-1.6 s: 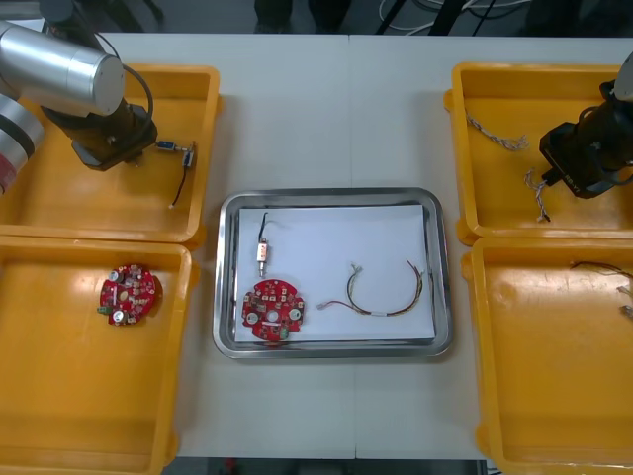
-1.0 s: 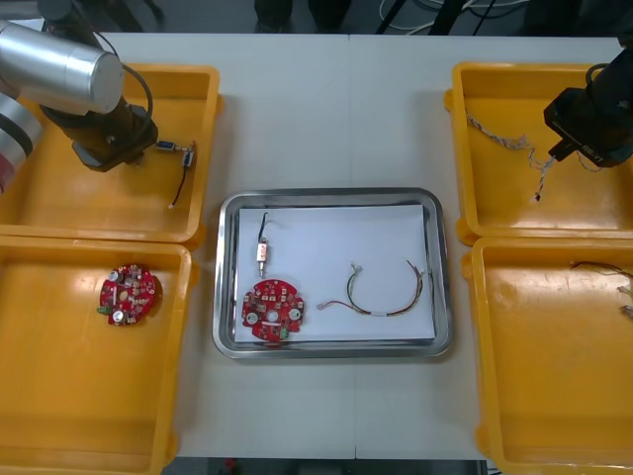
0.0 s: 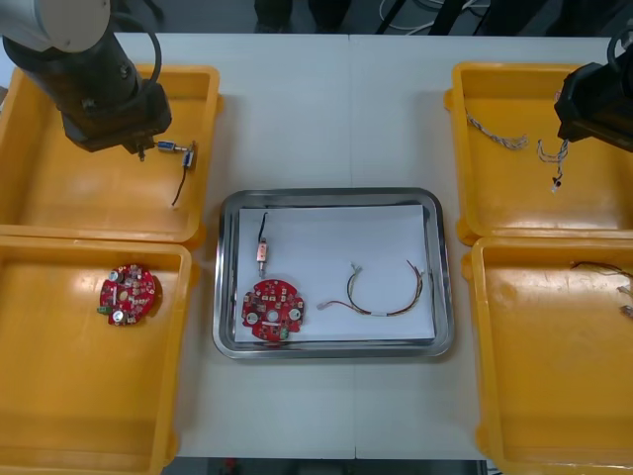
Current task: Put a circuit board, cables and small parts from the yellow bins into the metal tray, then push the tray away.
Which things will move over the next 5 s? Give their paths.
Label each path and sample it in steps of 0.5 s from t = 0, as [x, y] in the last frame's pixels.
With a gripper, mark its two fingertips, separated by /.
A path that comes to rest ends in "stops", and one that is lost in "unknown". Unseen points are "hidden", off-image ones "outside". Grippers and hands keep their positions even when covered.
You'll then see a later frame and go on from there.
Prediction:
white twisted cable: [561, 150] [511, 179] [462, 207] [428, 232] [408, 245] [392, 245] [385, 245] [385, 245] [386, 243] [388, 240] [389, 238]
small solenoid with curved black wire: [139, 136] [153, 141] [167, 146] [172, 148] stops
robot's left gripper: [148, 147]/[138, 150] [175, 156]/[164, 158] [182, 159]/[171, 160] stops
robot's right gripper: [563, 137]/[564, 138] [507, 154]/[508, 154] [458, 215]/[458, 214] [444, 248]/[444, 248] [415, 240]/[415, 239] [386, 239]/[386, 238] [390, 241]/[390, 240] [386, 240]/[386, 239] [388, 254]/[388, 224] [410, 252]/[408, 221] [404, 229]/[411, 196]

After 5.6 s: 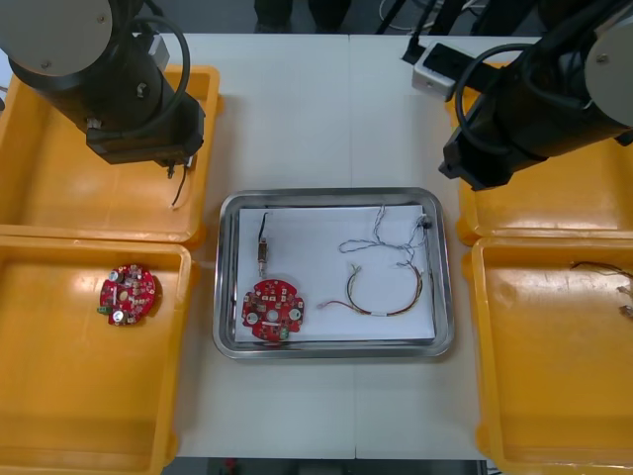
small solenoid with curved black wire: [172, 151] [200, 156] [217, 159] hidden hidden hidden hidden hidden hidden [291, 242] [291, 242]
robot's left gripper: [182, 162]/[172, 163] [193, 161]/[183, 162] [240, 189]/[229, 192] [283, 217]/[273, 218] [296, 235]/[287, 236] [295, 248]/[287, 249] [300, 251]/[284, 253] [306, 247]/[275, 251] [290, 217]/[257, 226] [224, 187]/[188, 199] [163, 165]/[126, 175]
robot's right gripper: [444, 171]/[465, 140] [534, 171]/[568, 156] [612, 194]/outside outside [630, 242]/outside [627, 267]/outside [620, 290]/outside [615, 292]/outside [611, 293]/outside [588, 300]/[623, 294] [528, 285]/[553, 265]

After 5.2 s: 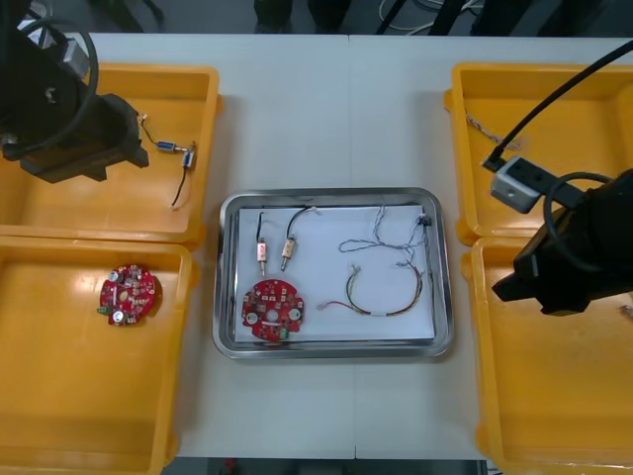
robot's left gripper: [144, 164]/[108, 176] [96, 193]/[60, 200] [55, 220]/[18, 224] [46, 221]/[9, 227] stops
robot's right gripper: [497, 291]/[519, 266] [442, 335]/[453, 298] [388, 363]/[394, 325] [351, 381]/[355, 344] [343, 386]/[345, 350] [328, 378]/[332, 344] [314, 379]/[317, 345] [328, 373]/[330, 339] [329, 371]/[329, 337] [330, 365]/[331, 331] [333, 357]/[333, 341]

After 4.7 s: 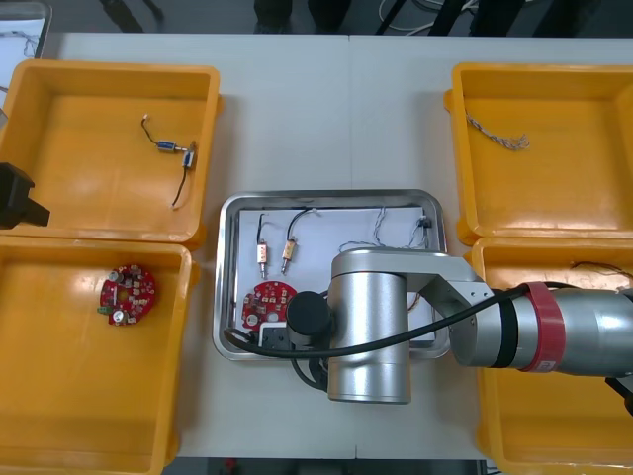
white twisted cable: [390, 239] [391, 235] [391, 226] [389, 213] [387, 193] hidden hidden hidden hidden hidden [392, 97]
small solenoid with curved black wire: [291, 244] [292, 239] [292, 231] [292, 219] [292, 199] [292, 178] [295, 158] [301, 139] [302, 125] [302, 112] [304, 97]
metal tray with white liner: [332, 274] [334, 269] [334, 260] [333, 246] [332, 226] [329, 205] [332, 182] [341, 160] [342, 143] [341, 129] [340, 115]
round red circuit board: [272, 313] [274, 305] [274, 297] [274, 284] [274, 261] [272, 238] [277, 217] [289, 198] [290, 180] [289, 163] [289, 147]
small solenoid with straight black wire: [262, 250] [264, 244] [264, 236] [264, 223] [265, 204] [263, 182] [267, 162] [274, 144] [276, 129] [277, 114] [280, 99]
multicoloured curved cable: [379, 297] [380, 290] [379, 282] [378, 268] [377, 247] [373, 225] [376, 202] [384, 177] [384, 162] [382, 151] [381, 140]
robot's right gripper: [332, 365]/[332, 332] [333, 353]/[333, 342] [333, 348]/[333, 337] [333, 330]/[333, 319] [334, 305]/[334, 295] [326, 285]/[327, 275] [333, 260]/[332, 250] [349, 233]/[348, 223] [347, 216]/[346, 207] [343, 200]/[342, 191] [342, 184]/[342, 176]

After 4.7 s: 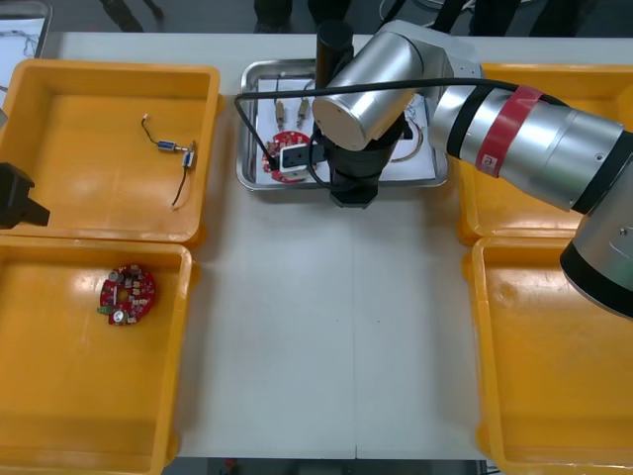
white twisted cable: [395, 106] [390, 91] stops
small solenoid with curved black wire: [304, 105] [305, 91] stops
metal tray with white liner: [342, 123] [339, 110] stops
round red circuit board: [291, 156] [288, 141] stops
small solenoid with straight black wire: [280, 107] [280, 93] stops
robot's right gripper: [345, 193]/[344, 185] [340, 179]/[340, 171] [339, 181]/[340, 165] [344, 189]/[346, 162] [348, 201]/[352, 172] [374, 197]/[392, 166] [434, 205]/[466, 190] [499, 194]/[535, 192] [577, 223]/[614, 231] [608, 279]/outside [608, 289]/outside

